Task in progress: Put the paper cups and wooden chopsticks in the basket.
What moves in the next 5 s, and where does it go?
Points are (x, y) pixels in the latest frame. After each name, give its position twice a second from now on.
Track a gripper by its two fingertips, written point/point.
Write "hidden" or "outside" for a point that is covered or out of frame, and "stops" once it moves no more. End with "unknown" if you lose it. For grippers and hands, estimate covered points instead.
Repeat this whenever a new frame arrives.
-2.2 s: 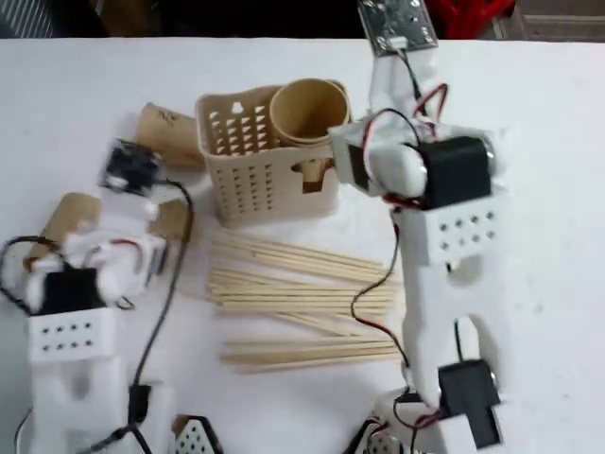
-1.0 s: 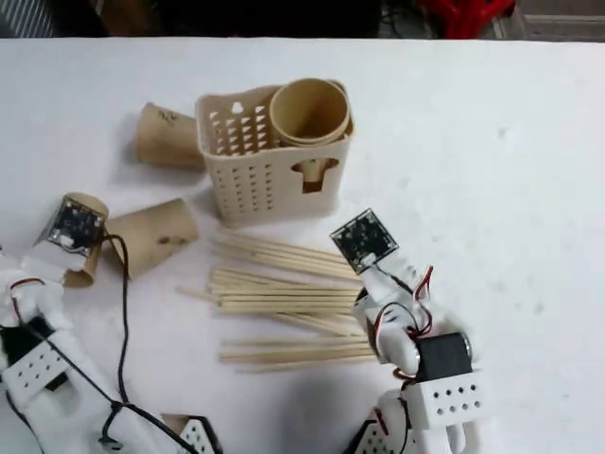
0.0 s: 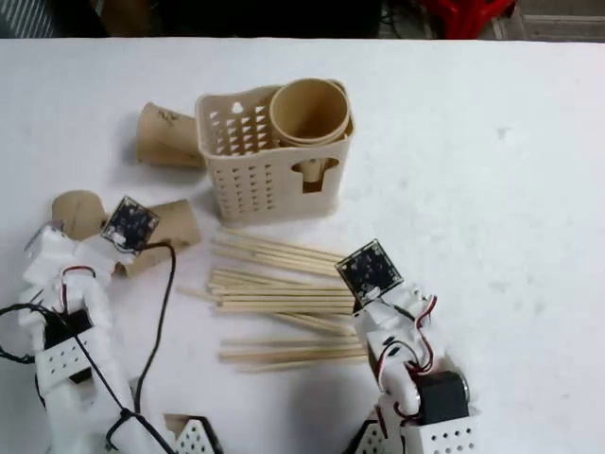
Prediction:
brown paper cup: (78, 235) (79, 236) (69, 240) (58, 245) (85, 199) (186, 120) (312, 102) (307, 109) (309, 105) (309, 116) (310, 115)
left gripper: (83, 250)/(53, 225) (78, 236)/(68, 230) (60, 239)/(50, 232) (43, 242)/(32, 235) (59, 204)/(44, 194) (153, 135)/(134, 124) (285, 112)/(270, 108) (289, 112)/(272, 108) (293, 93)/(268, 90) (308, 95)/(264, 91) (304, 94)/(251, 91)

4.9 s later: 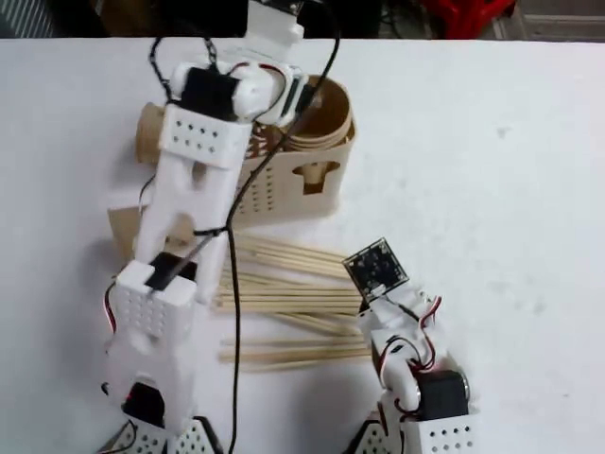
brown paper cup: (311, 117) (308, 113) (308, 113) (308, 113) (308, 113) (318, 111) (327, 109) stops
brown paper cup: (154, 235) (154, 235) (159, 232) (167, 229) (175, 225) (177, 207) (179, 189) (114, 140) (153, 107) (272, 89) (298, 86)
beige plastic basket: (277, 156) (275, 154) (275, 154) (275, 154) (275, 154) (284, 153) (293, 152) stops
stack of brown paper cups: (311, 125) (308, 121) (308, 121) (308, 121) (308, 121) (318, 120) (327, 118) stops
left gripper: (317, 98)/(265, 95) (192, 106)/(143, 107) (138, 142)/(89, 143) (156, 184)/(106, 179) (174, 225)/(123, 216) (183, 214)/(150, 205) (192, 203)/(176, 195) (143, 163)/(131, 155) (184, 134)/(173, 126) (295, 118)/(286, 108) (321, 114)/(311, 104)

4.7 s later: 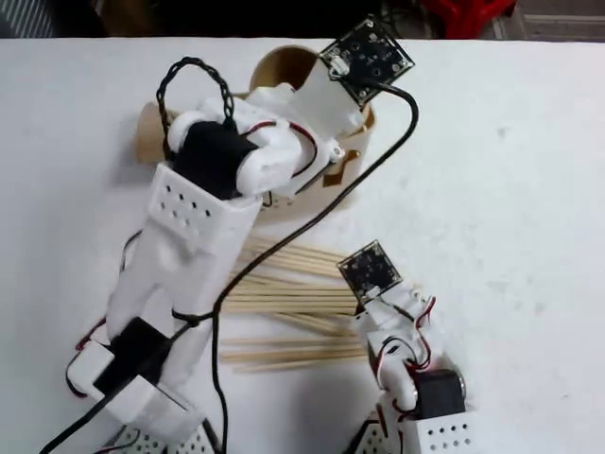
brown paper cup: (290, 88) (303, 85) (318, 83) (326, 94) (332, 106) stops
brown paper cup: (176, 138) (176, 138) (176, 138) (176, 138) (176, 138) (176, 138) (176, 138) (176, 138) (176, 138) (171, 147) (169, 151)
left gripper: (312, 116)/(302, 107) (327, 112)/(317, 103) (344, 107)/(333, 98) (346, 94)/(312, 71) (341, 112)/(300, 82) (255, 96)/(213, 78) (149, 70)/(106, 66) (161, 103)/(116, 102) (167, 123)/(123, 123) (157, 138)/(112, 137) (154, 121)/(109, 123)

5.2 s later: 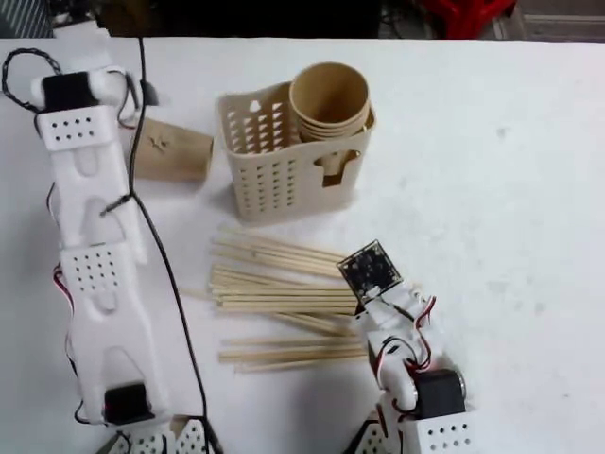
brown paper cup: (169, 151) (169, 154) (172, 173) (175, 191) (178, 203) (180, 204) (173, 208) (159, 206) (151, 203) stops
left gripper: (155, 104)/(112, 110) (164, 128)/(119, 134) (157, 144)/(113, 149) (150, 161)/(107, 163) (156, 175)/(113, 175) (181, 185)/(136, 184) (160, 194)/(120, 190) (112, 180)/(76, 183) (99, 162)/(63, 166) (106, 170)/(72, 171) (87, 206)/(62, 205)

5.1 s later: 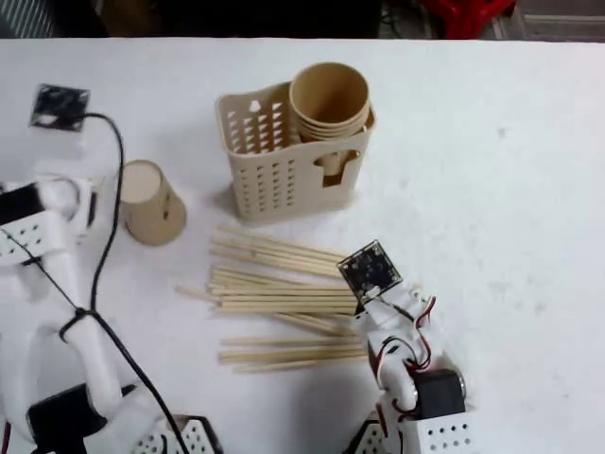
brown paper cup: (151, 203) (151, 203) (151, 203) (152, 203) (153, 203) (114, 219) (76, 236) stops
left gripper: (83, 214)/(60, 212) (101, 196)/(76, 193) (90, 206)/(68, 203) (83, 216)/(65, 214) (123, 202)/(104, 198) (69, 210)/(56, 209) (28, 216)/(13, 215) (115, 194)/(69, 180) (132, 200)/(81, 182) (96, 216)/(49, 201) (55, 222)/(10, 213)

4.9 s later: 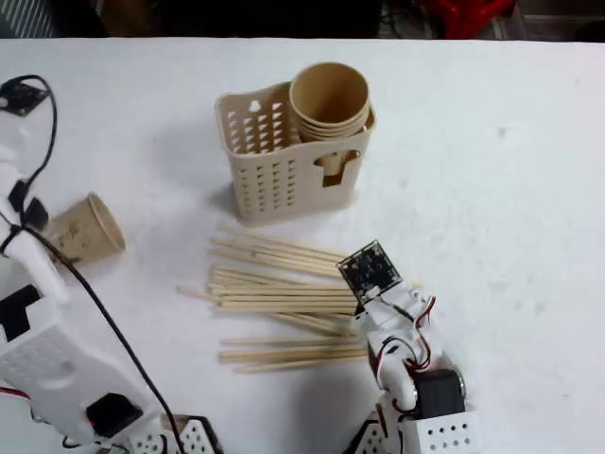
brown paper cup: (76, 236) (76, 236) (45, 258) (19, 272) (9, 264) (135, 158) (301, 98) (332, 104) (331, 100) (330, 95) (329, 91)
left gripper: (43, 229)/(0, 219) (102, 195)/(49, 185) (70, 225)/(21, 223) (26, 251)/(8, 252) (4, 253)/(0, 253) (115, 162)/(98, 156) (281, 107)/(263, 98) (314, 107)/(297, 101) (313, 103)/(295, 98) (312, 100)/(294, 94) (312, 96)/(291, 90)

